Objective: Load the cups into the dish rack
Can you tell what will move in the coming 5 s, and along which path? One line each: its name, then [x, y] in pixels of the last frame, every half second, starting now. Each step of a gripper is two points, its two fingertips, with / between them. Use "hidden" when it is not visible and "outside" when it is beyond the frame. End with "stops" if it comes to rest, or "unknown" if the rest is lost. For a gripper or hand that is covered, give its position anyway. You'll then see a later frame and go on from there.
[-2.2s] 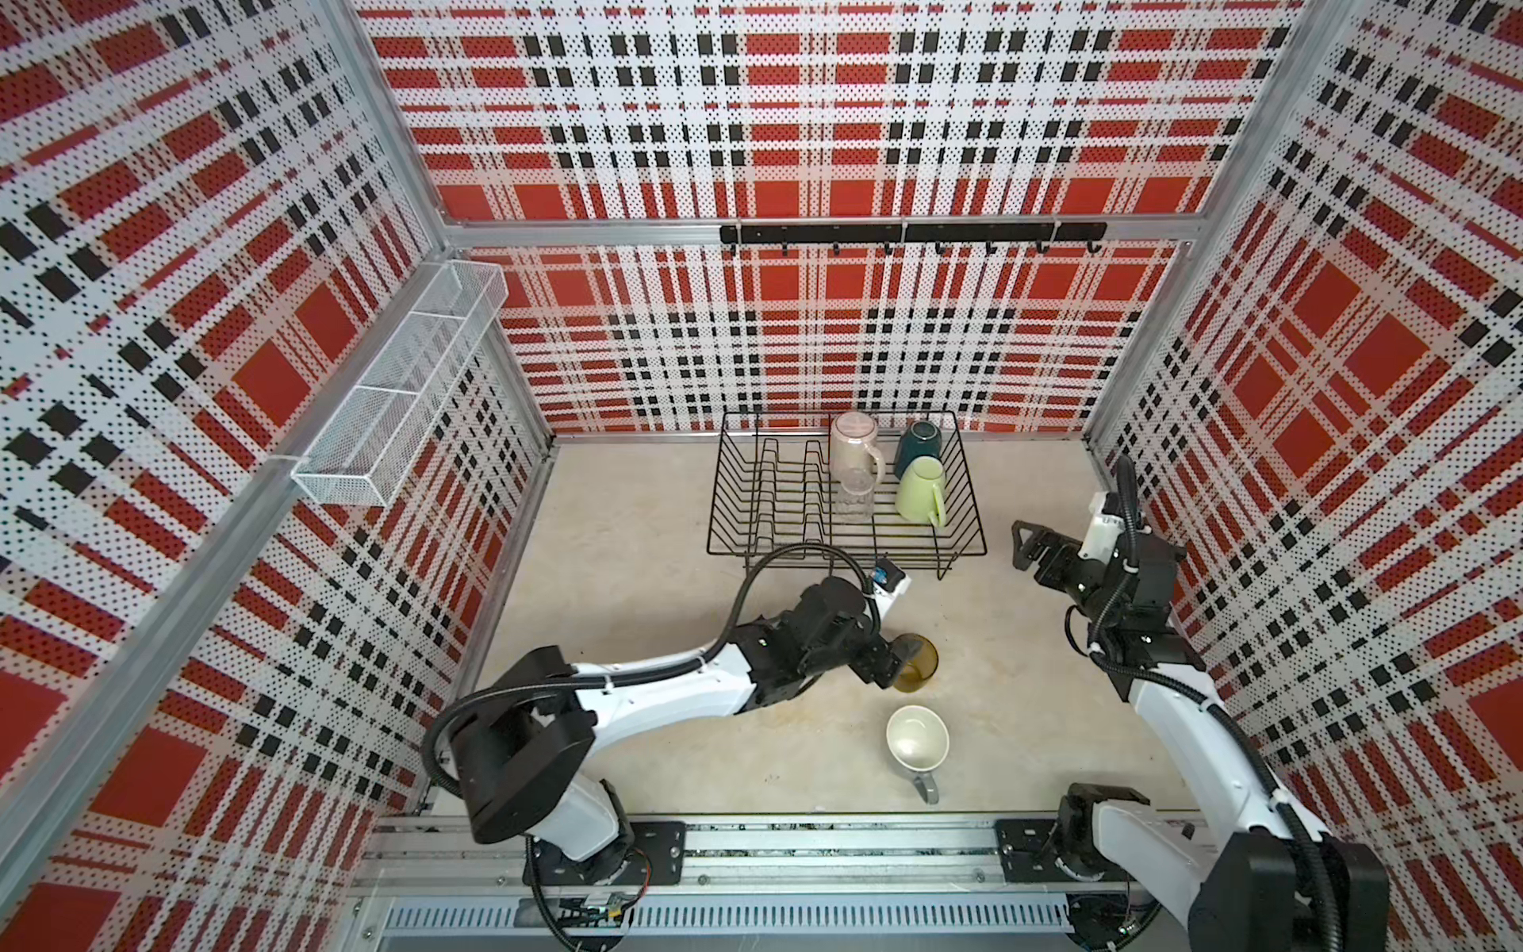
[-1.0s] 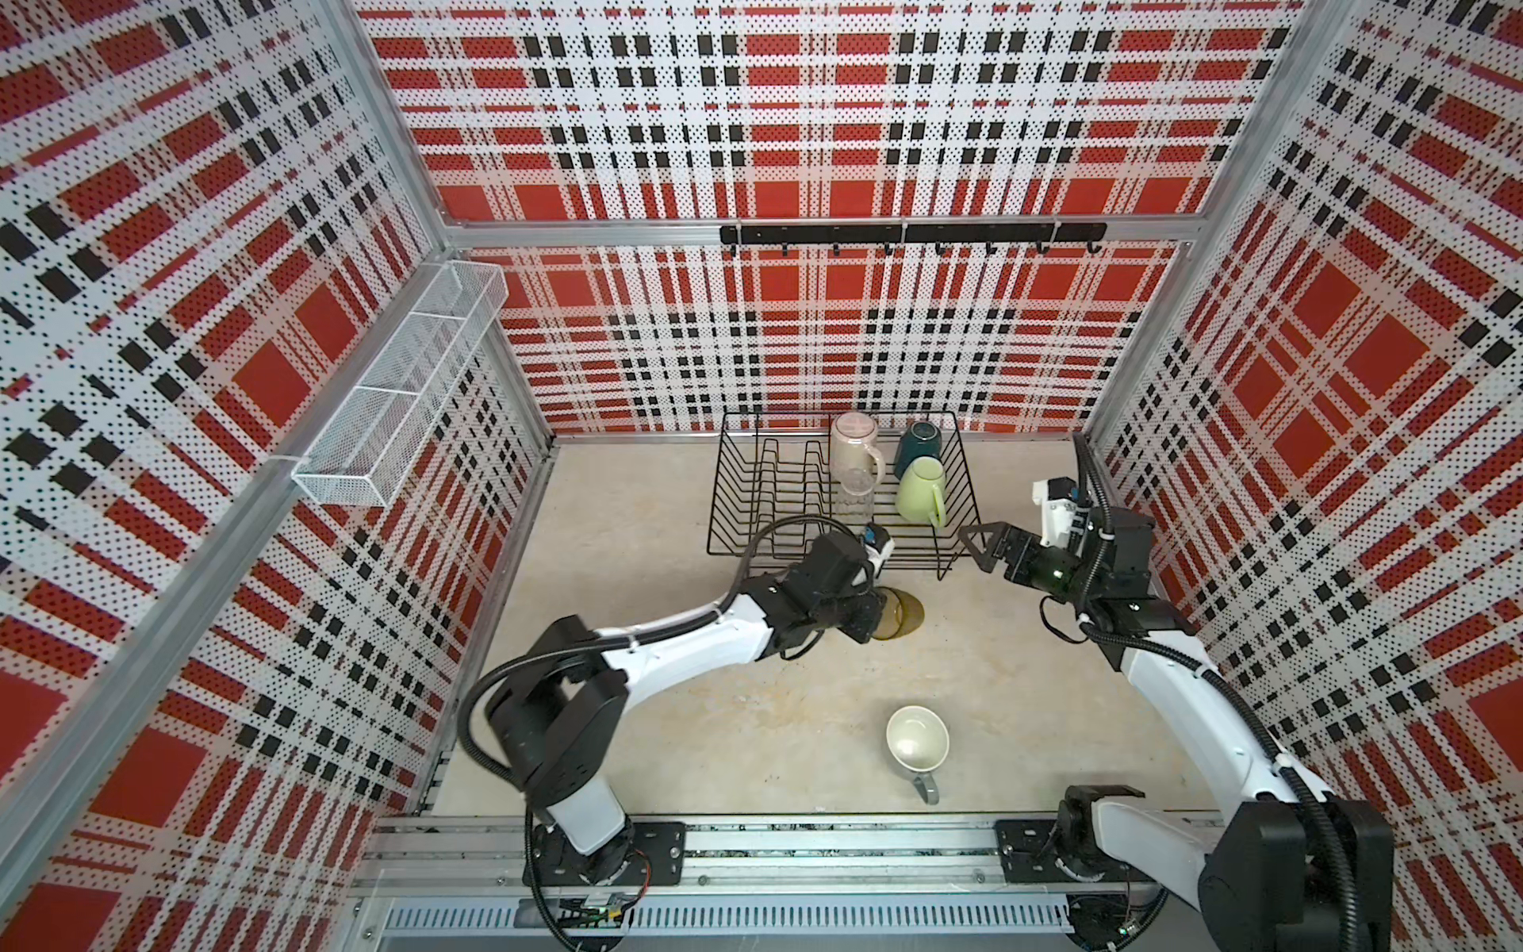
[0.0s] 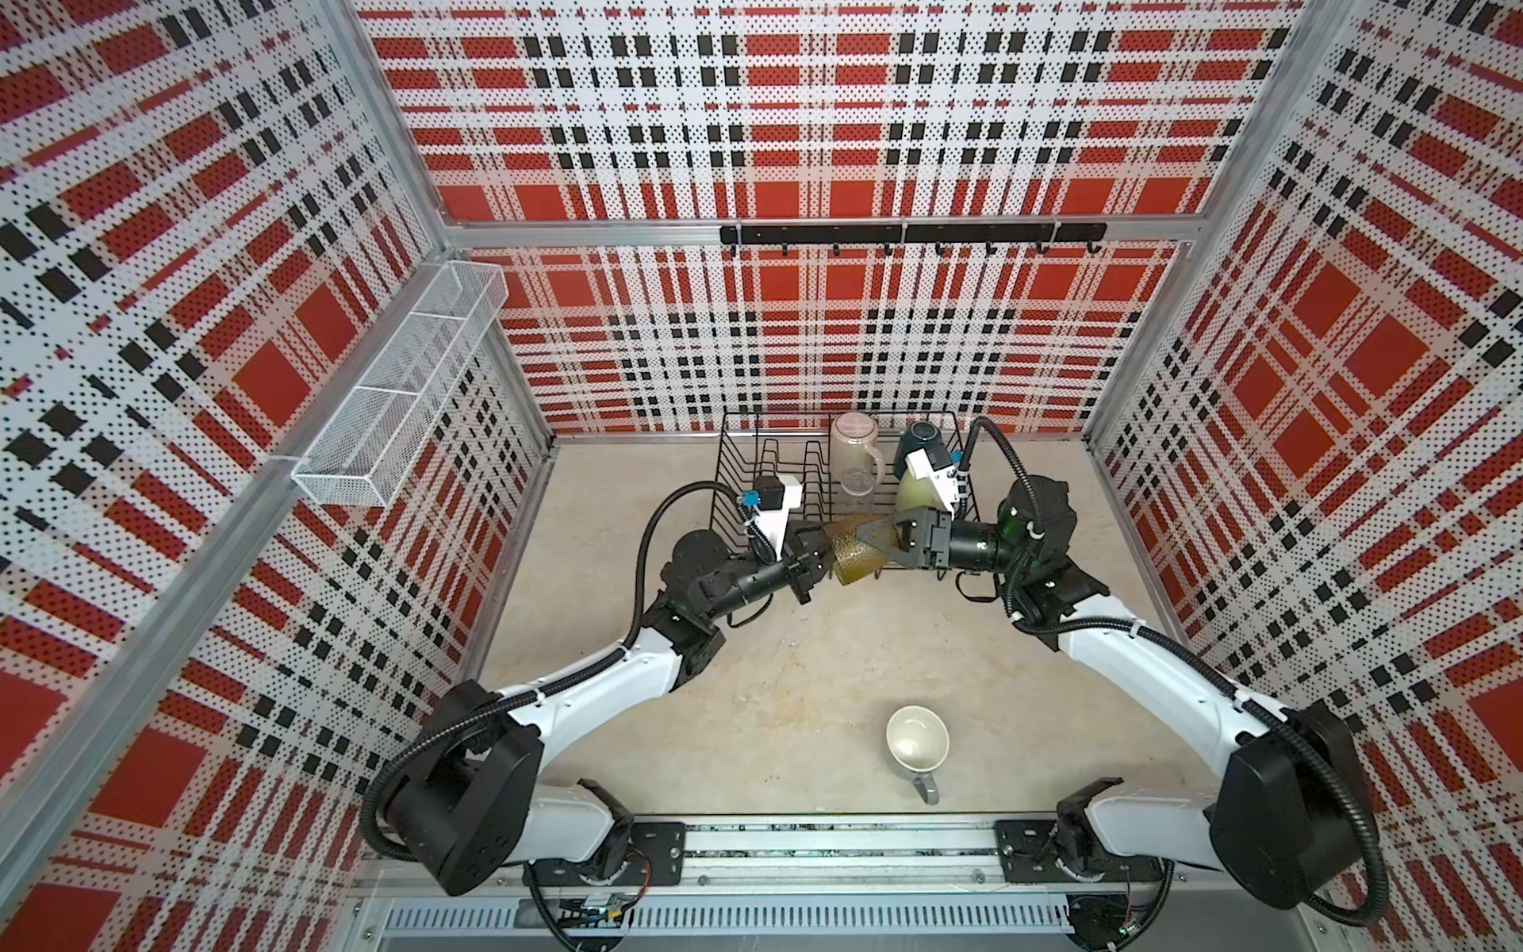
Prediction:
amber glass cup: [857, 550] [847, 543] [841, 543] [876, 508] [914, 531] [925, 534] [924, 539] [931, 546] [937, 553] stops
robot's left gripper: [852, 526]/[855, 530] [838, 521]/[841, 524] [832, 516]/[842, 527] [755, 508]/[781, 520] [771, 551]/[805, 569] [821, 595]/[857, 626] [861, 629]/[894, 667] [873, 644]/[905, 685] [880, 656]/[910, 700] [880, 642]/[910, 688] [843, 610]/[876, 651]
robot's right gripper: [856, 533]/[854, 538] [854, 533]/[849, 541] [842, 541]/[837, 547] [871, 498]/[888, 501] [900, 532]/[935, 529] [913, 532]/[950, 525] [906, 540]/[946, 532] [912, 537]/[961, 528] [937, 501]/[997, 494] [927, 535]/[982, 526] [925, 563]/[971, 553]

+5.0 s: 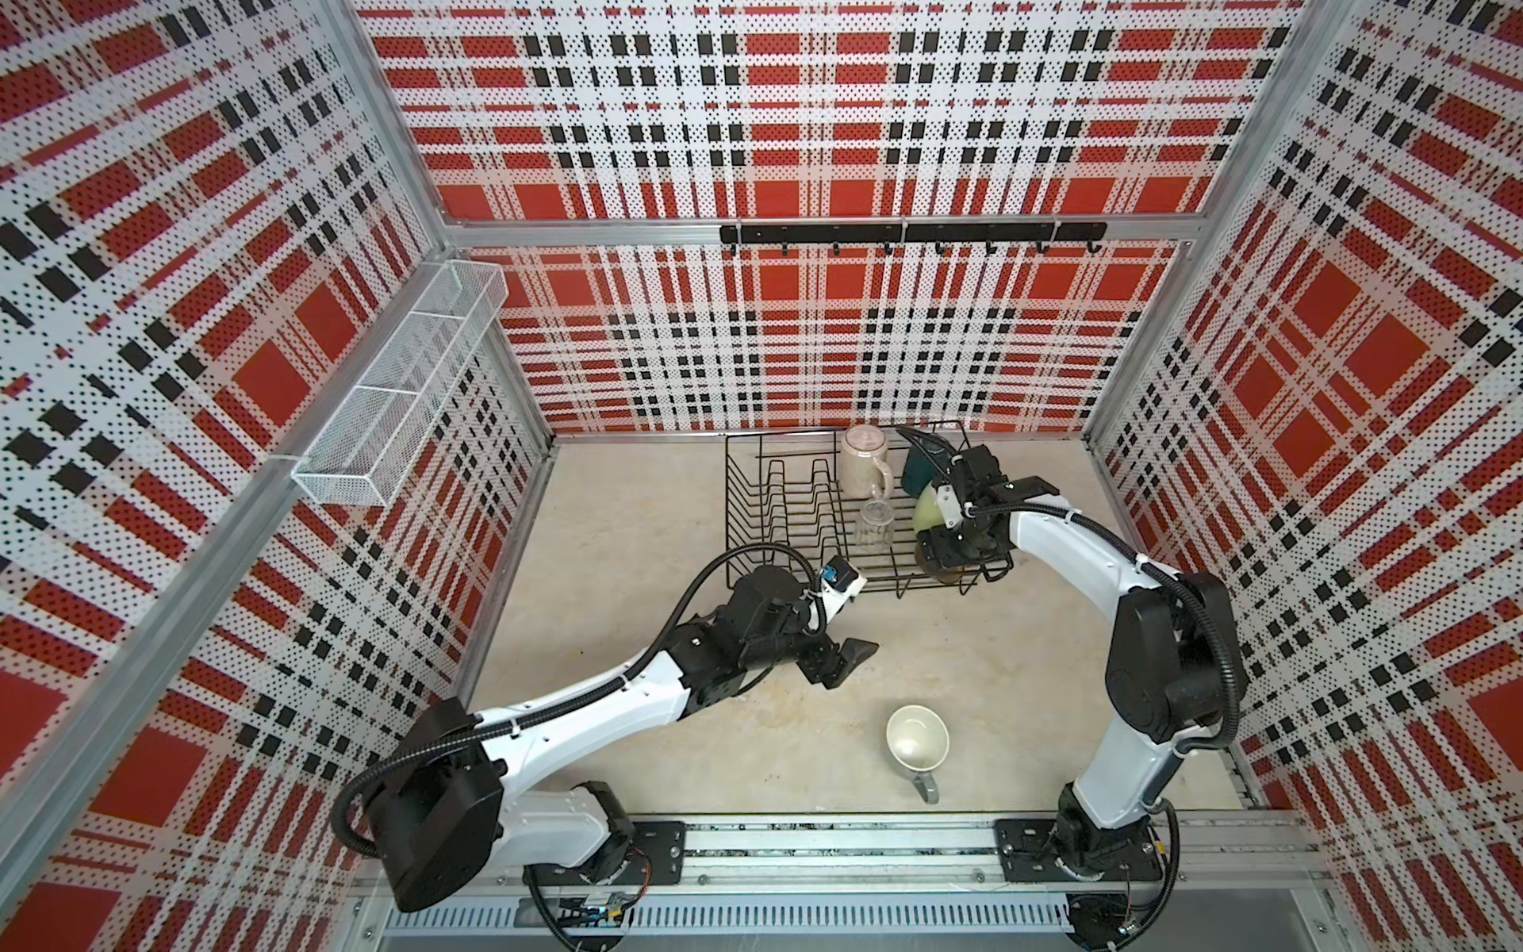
grey mug with white interior: [916, 743] [916, 743] [916, 743] [916, 743] [916, 743] [916, 743] [916, 743] [913, 738] [903, 728] [880, 672] [849, 586]
robot's left gripper: [843, 610]/[876, 651] [836, 611]/[869, 650] [838, 609]/[870, 648] [843, 608]/[875, 647] [841, 609]/[872, 647] [862, 638]/[892, 683] [890, 660]/[917, 711] [893, 690]/[910, 724] [896, 699]/[898, 703] [862, 616]/[865, 620] [819, 560]/[822, 564]
robot's right gripper: [925, 563]/[971, 553] [930, 565]/[966, 557] [945, 543]/[978, 535] [951, 544]/[986, 535] [932, 551]/[978, 543] [941, 562]/[978, 553] [943, 537]/[998, 527] [985, 504]/[1054, 503] [995, 492]/[1064, 497] [951, 510]/[1008, 508] [901, 538]/[913, 535]

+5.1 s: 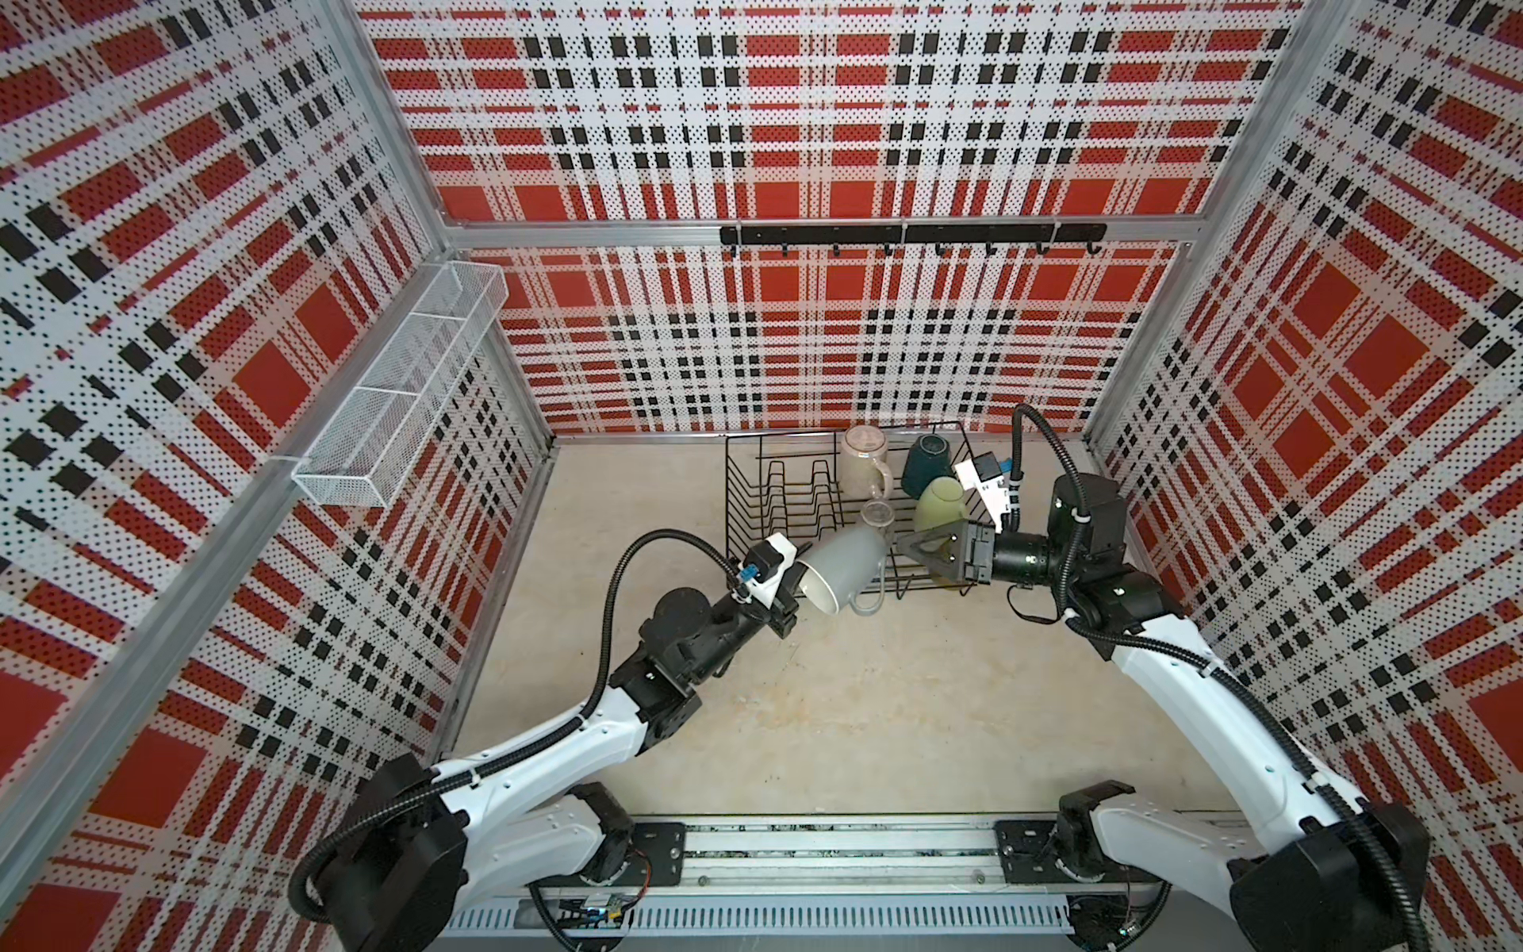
grey mug with white interior: [842, 569] [843, 560] [845, 560] [854, 544] [890, 503] [881, 520] [874, 534] stops
robot's left gripper: [814, 548]/[818, 552] [814, 536]/[819, 541] [815, 547]/[819, 551] [798, 530]/[831, 564] [737, 507]/[790, 536] [670, 511]/[727, 516] [647, 515]/[705, 514] [640, 518]/[698, 515] [637, 521]/[695, 517] [631, 524]/[690, 517] [606, 536]/[667, 516]
robot's right gripper: [899, 543]/[909, 544] [870, 574]/[871, 577] [852, 602]/[853, 605] [860, 579]/[862, 582] [906, 534]/[912, 532] [907, 548]/[910, 540] [906, 547]/[907, 540] [907, 551]/[909, 543] [895, 555]/[896, 547] [896, 558]/[898, 547] [895, 555]/[901, 532]

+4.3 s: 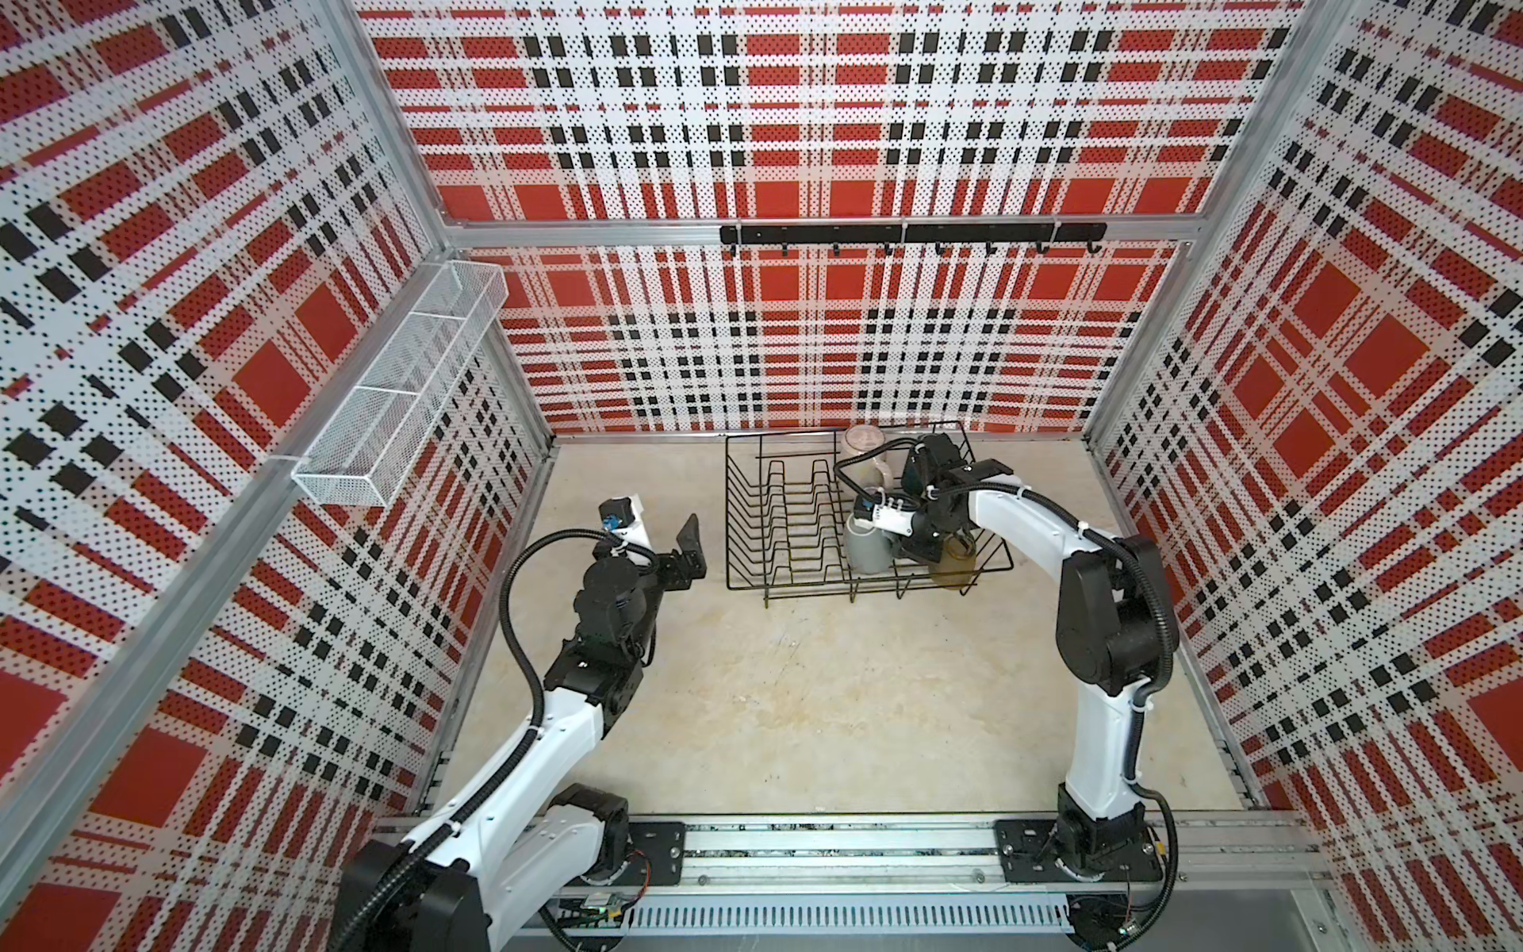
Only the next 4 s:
robot's left gripper: [636, 524]/[693, 518] [623, 527]/[684, 515] [594, 543]/[655, 519] [579, 556]/[642, 538] stops
robot's right gripper: [895, 555]/[896, 548] [895, 560]/[899, 543] [905, 538]/[928, 490] [1064, 521]/[1119, 532] [1049, 541]/[1108, 555] [1007, 550]/[1067, 556] [1011, 553]/[1071, 559] [1006, 542]/[1066, 546] [998, 537]/[1058, 539]

